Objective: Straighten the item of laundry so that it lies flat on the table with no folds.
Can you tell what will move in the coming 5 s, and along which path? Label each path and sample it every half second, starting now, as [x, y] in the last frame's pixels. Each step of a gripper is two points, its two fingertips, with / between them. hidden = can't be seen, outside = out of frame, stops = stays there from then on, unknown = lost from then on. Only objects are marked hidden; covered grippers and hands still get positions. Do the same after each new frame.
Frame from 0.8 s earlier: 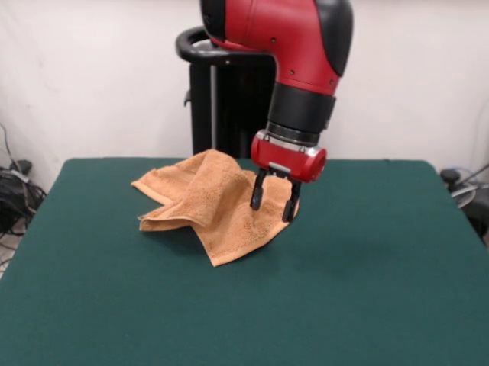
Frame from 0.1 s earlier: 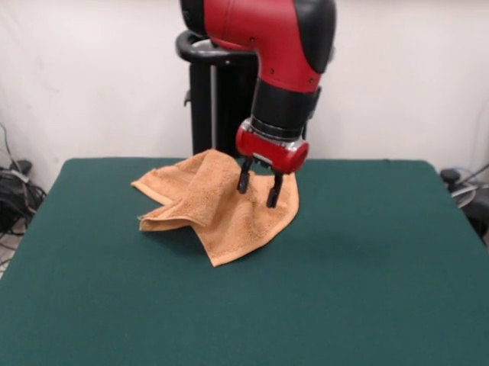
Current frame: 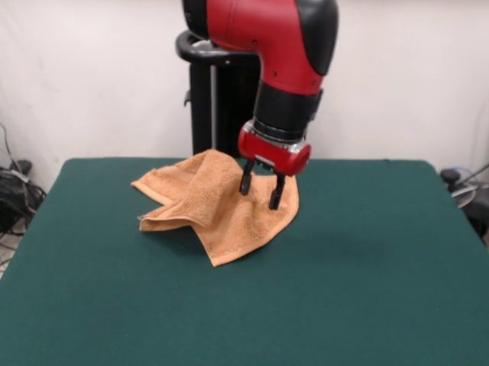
gripper: [271, 206]/[251, 196] [296, 229]/[274, 220] [312, 261]/[290, 251] [312, 269]/[291, 256] [307, 272]/[286, 257] [284, 268]/[265, 251] [280, 252]/[264, 232] [275, 250]/[260, 229] [261, 252]/[247, 231] [256, 280]/[242, 261] [254, 282]/[238, 262]

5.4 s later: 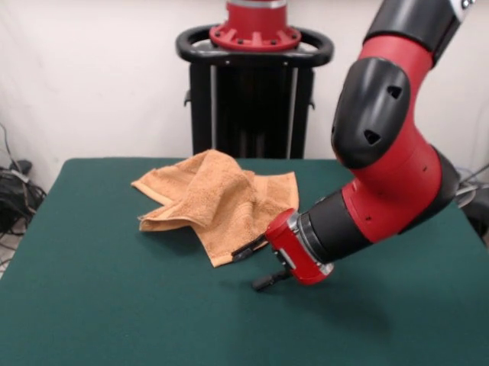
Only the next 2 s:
gripper: [253, 282]/[238, 262] [253, 281]/[238, 261] [246, 263]/[231, 243] [231, 235]/[218, 216] [230, 232]/[217, 212]

